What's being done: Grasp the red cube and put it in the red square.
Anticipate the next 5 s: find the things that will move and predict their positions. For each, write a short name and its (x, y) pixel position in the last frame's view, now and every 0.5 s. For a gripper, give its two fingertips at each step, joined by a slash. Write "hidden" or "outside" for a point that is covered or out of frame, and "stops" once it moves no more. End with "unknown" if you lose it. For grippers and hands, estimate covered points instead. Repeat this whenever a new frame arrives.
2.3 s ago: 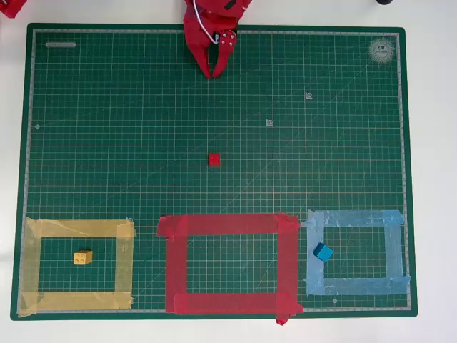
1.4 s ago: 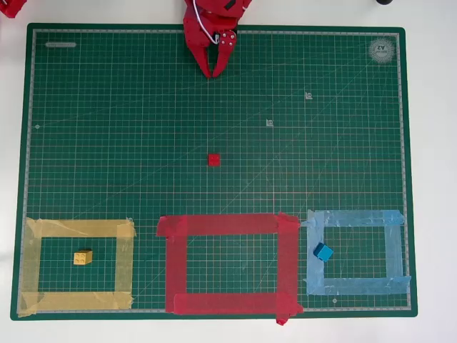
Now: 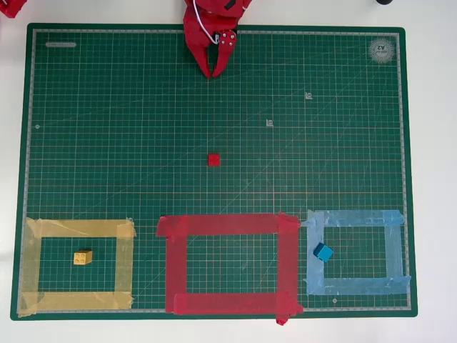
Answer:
gripper: (211, 78)/(212, 78) (211, 78)/(212, 78) (211, 78)/(212, 78) (211, 78)/(212, 78) (209, 103)/(210, 103) (204, 142)/(205, 142) (207, 161)/(207, 162) (209, 155)/(211, 155) (211, 155)/(217, 156) (211, 153)/(222, 154) (211, 151)/(222, 152)

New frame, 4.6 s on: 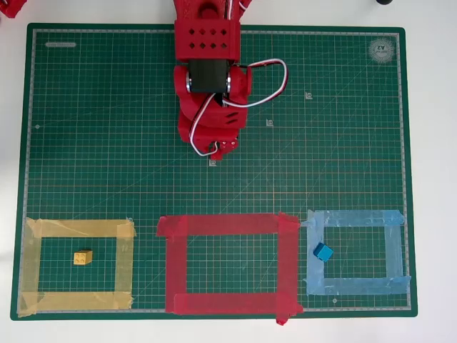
red cube: (216, 153) (216, 153) (221, 152) (222, 153) (222, 154) (222, 155) hidden hidden hidden hidden (186, 246)
gripper: (211, 152)/(222, 152) (211, 151)/(222, 152) (218, 151)/(230, 151) (219, 156)/(231, 156) (219, 153)/(231, 153) (219, 161)/(228, 161) (220, 184)/(229, 184) (198, 217)/(207, 218) (185, 256)/(194, 258) (177, 252)/(186, 253) (179, 252)/(187, 254)

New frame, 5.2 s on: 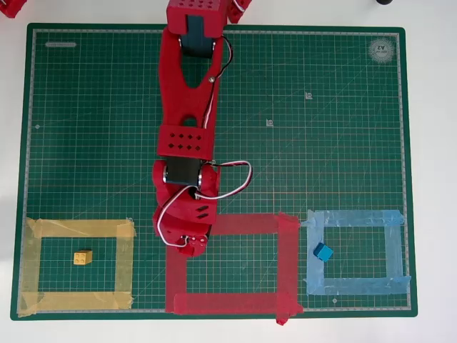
red cube: (188, 249) (211, 241) (234, 243) (253, 248) (252, 250) (245, 253) (240, 249) hidden hidden (237, 245) (237, 245)
gripper: (184, 254)/(193, 256) (209, 245)/(218, 246) (237, 245)/(246, 246) (253, 253)/(262, 254) (246, 257)/(255, 260) (242, 256)/(248, 262) (236, 249)/(238, 257) (235, 234)/(237, 242) (236, 238)/(238, 247) (236, 238)/(240, 251) (245, 247)/(250, 263)

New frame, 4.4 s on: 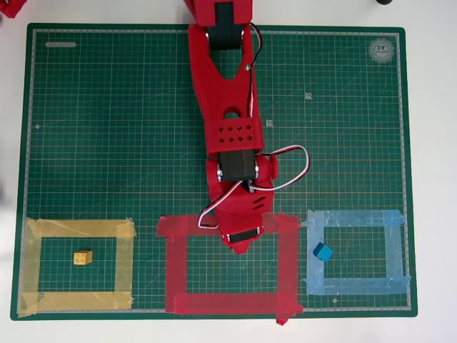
gripper: (236, 238)/(239, 251) (237, 241)/(242, 256) (248, 231)/(253, 236) (227, 151)/(227, 151) (208, 125)/(208, 125) (206, 119)/(206, 119) (209, 100)/(209, 100) (209, 85)/(209, 85) (209, 78)/(209, 78) stops

